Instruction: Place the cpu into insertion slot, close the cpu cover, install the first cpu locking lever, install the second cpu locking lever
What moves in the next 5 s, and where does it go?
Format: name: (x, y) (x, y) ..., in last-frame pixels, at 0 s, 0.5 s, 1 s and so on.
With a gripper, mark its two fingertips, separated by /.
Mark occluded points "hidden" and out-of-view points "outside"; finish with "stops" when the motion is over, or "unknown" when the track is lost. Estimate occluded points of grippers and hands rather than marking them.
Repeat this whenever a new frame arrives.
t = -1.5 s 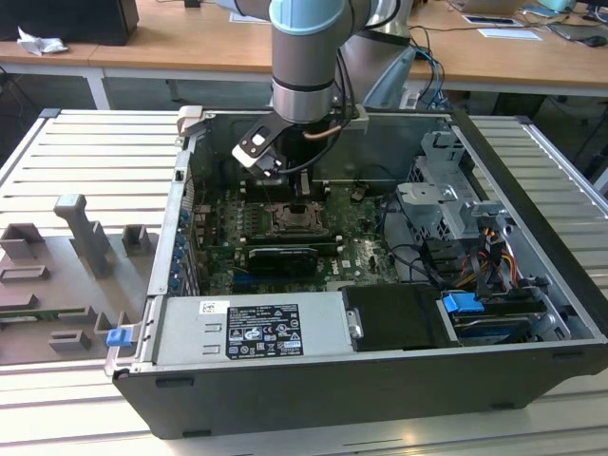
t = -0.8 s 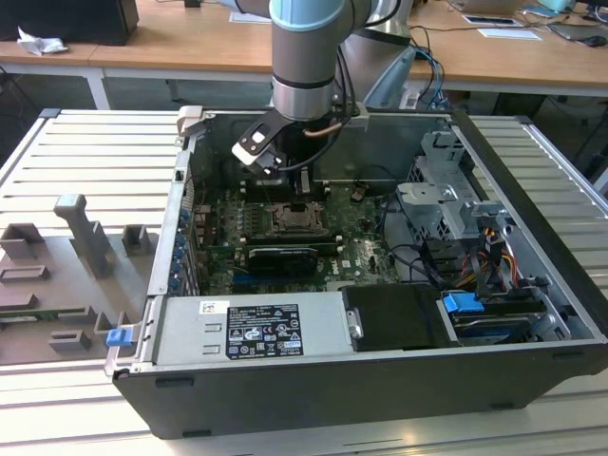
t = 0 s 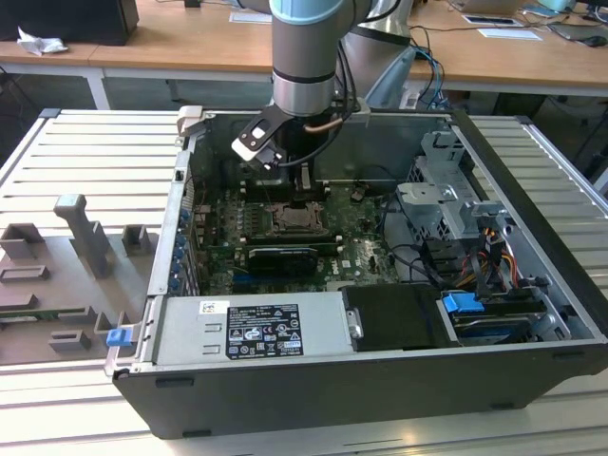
gripper: (300, 220)/(300, 220) (300, 219)/(300, 218) (300, 216)/(300, 216) (301, 212)/(300, 212) (301, 207)/(301, 207) (302, 199)/(301, 199) stops

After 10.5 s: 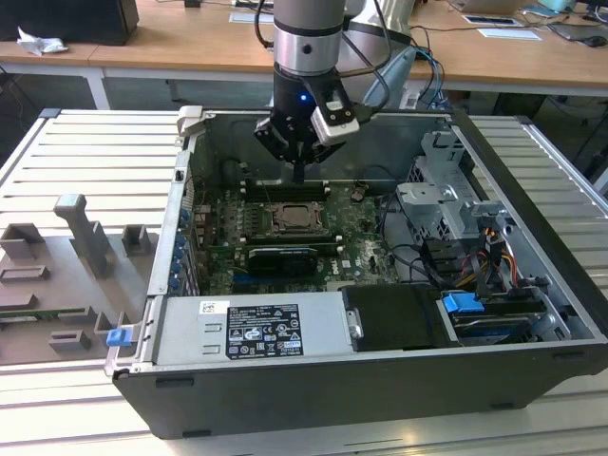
gripper: (300, 195)/(300, 195) (300, 195)/(299, 195) (296, 195)/(296, 195) (289, 195)/(289, 195) (283, 195)/(282, 195) (275, 196)/(275, 196) (270, 196)/(270, 196) (266, 198)/(266, 198) (261, 199)/(260, 199) (254, 201)/(253, 201) (251, 201)/(250, 201)

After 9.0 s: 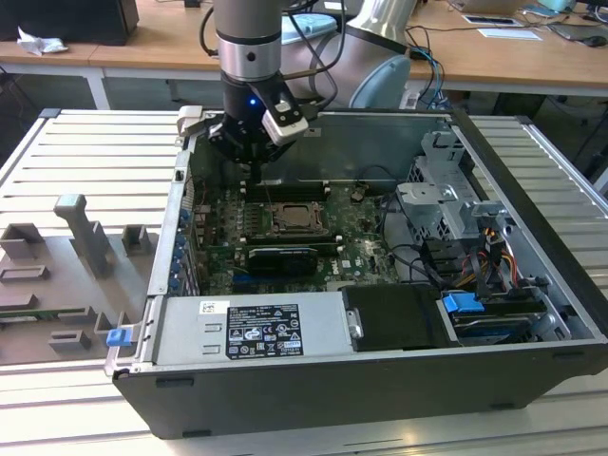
gripper: (256, 194)/(255, 194) (257, 194)/(256, 194) (257, 194)/(257, 194) (258, 194)/(258, 194) (259, 194)/(259, 194) (260, 194)/(259, 194) (261, 194)/(261, 194) (262, 194)/(262, 194) (264, 194)/(264, 194) (268, 194)/(267, 194) (276, 194)/(276, 194)

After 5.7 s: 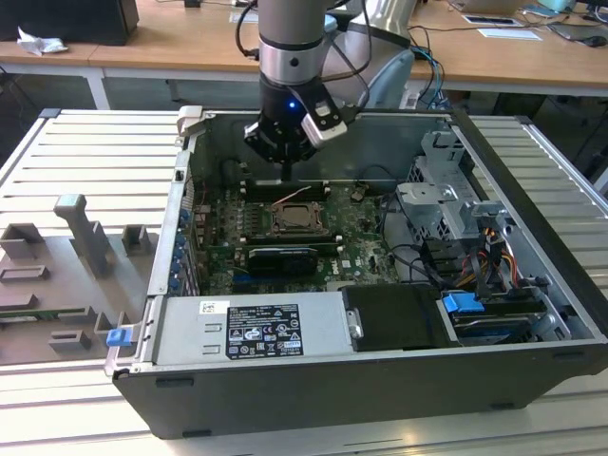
gripper: (287, 191)/(287, 191) (289, 195)/(289, 196) (294, 199)/(293, 199) (296, 201)/(296, 201) (299, 202)/(299, 202) (301, 202)/(301, 202) (303, 204)/(303, 204) (306, 208)/(305, 208) stops

